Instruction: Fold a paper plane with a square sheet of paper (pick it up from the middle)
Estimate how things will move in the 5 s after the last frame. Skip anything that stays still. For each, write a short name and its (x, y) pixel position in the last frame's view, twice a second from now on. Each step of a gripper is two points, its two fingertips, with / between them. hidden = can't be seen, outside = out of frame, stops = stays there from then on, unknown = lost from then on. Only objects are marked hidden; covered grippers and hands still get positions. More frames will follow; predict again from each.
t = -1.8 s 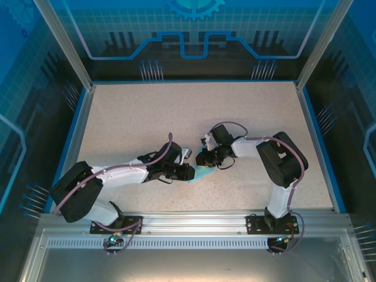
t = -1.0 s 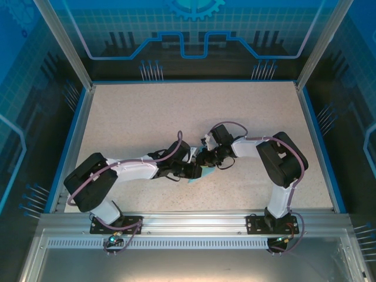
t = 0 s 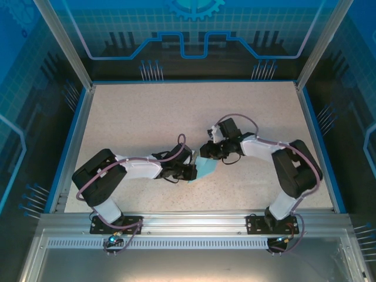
robot's right gripper: (200, 155)/(203, 156) (201, 162)/(203, 162) (200, 165)/(202, 165) (202, 157)/(204, 158) (204, 151)/(206, 152) (212, 143)/(215, 144) (208, 147)/(211, 148) (199, 161)/(201, 162) stops

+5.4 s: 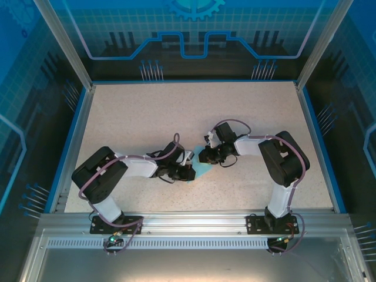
robot's left gripper: (194, 178)/(195, 178) (187, 184)/(189, 184) (190, 176)/(192, 176) (195, 176)/(196, 176) (195, 176)/(196, 176) (195, 176)/(195, 176) (194, 176)/(195, 176) (193, 176)/(196, 176) (193, 167)/(196, 167) (190, 170)/(193, 170) (190, 171)/(193, 171)
robot's right gripper: (199, 161)/(201, 162) (199, 161)/(201, 162) (198, 161)/(201, 162) (198, 161)/(201, 161) (197, 159)/(199, 160) (200, 156)/(202, 156) (206, 147)/(208, 148) (213, 142)/(218, 143) (209, 160)/(217, 161) (206, 164)/(214, 166) (205, 165)/(213, 167)

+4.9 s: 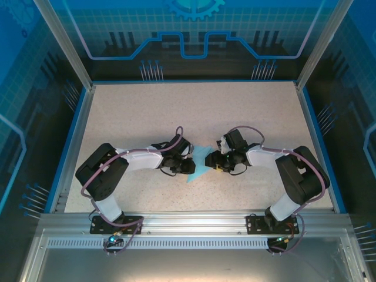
light blue folded paper: (200, 161) (200, 161) (200, 161) (200, 161) (201, 161) (201, 161) (201, 161) (206, 161) (213, 159) (219, 158) (202, 167)
robot's left gripper: (190, 171)/(193, 171) (190, 171)/(193, 171) (191, 171)/(193, 171) (191, 171)/(194, 171) (192, 172)/(195, 172) (193, 172)/(196, 172) (194, 173)/(197, 173) (194, 174)/(197, 173) (192, 171)/(196, 170) (169, 159)/(174, 158) (158, 160)/(164, 159)
robot's right gripper: (205, 165)/(213, 168) (204, 163)/(211, 167) (207, 164)/(215, 168) (205, 165)/(212, 170) (205, 164)/(212, 169) (203, 159)/(209, 164) (202, 162)/(208, 165) (200, 161)/(203, 162) (203, 159)/(203, 160) (219, 152)/(221, 152) (198, 169)/(203, 166)

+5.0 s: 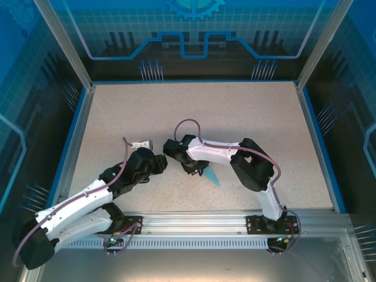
robot's left gripper: (158, 160)/(164, 159) (164, 166)/(172, 164) (179, 172)/(186, 171) (182, 173)/(189, 172) (186, 174)/(195, 173) (186, 176)/(197, 173) (188, 181)/(197, 176) (195, 177)/(200, 174) (199, 171)/(200, 170) (201, 168)/(202, 168) (202, 168)/(203, 168)
robot's right gripper: (198, 169)/(203, 166) (202, 161)/(208, 160) (202, 172)/(203, 172) (202, 174)/(203, 174) (207, 171)/(208, 171) (207, 171)/(208, 171) (207, 171)/(208, 171) (207, 171)/(208, 171) (209, 170)/(212, 170) (212, 178)/(218, 176) (206, 181)/(213, 176)

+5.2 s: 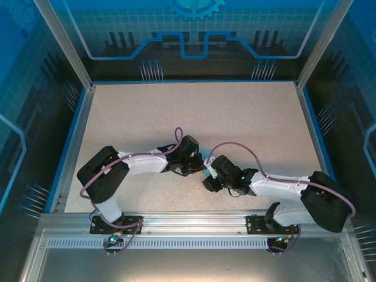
robot's right gripper: (205, 181)/(211, 176) (207, 177)/(212, 172) (207, 175)/(211, 171) (206, 175)/(211, 170) (203, 173)/(208, 167) (208, 175)/(215, 168) (207, 180)/(213, 173) (206, 176)/(211, 170) (206, 175)/(211, 169) stops

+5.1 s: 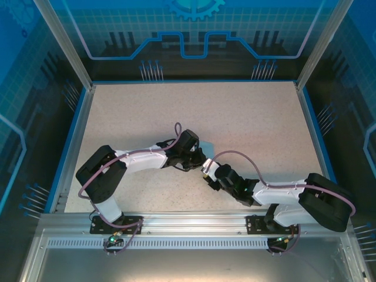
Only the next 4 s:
robot's left gripper: (204, 164)/(205, 163) (204, 164)/(205, 163) (204, 164)/(205, 163) (204, 164)/(205, 163) (202, 164)/(204, 164) (202, 165)/(204, 164) (196, 165)/(205, 161) (194, 165)/(203, 161) (193, 165)/(198, 163)

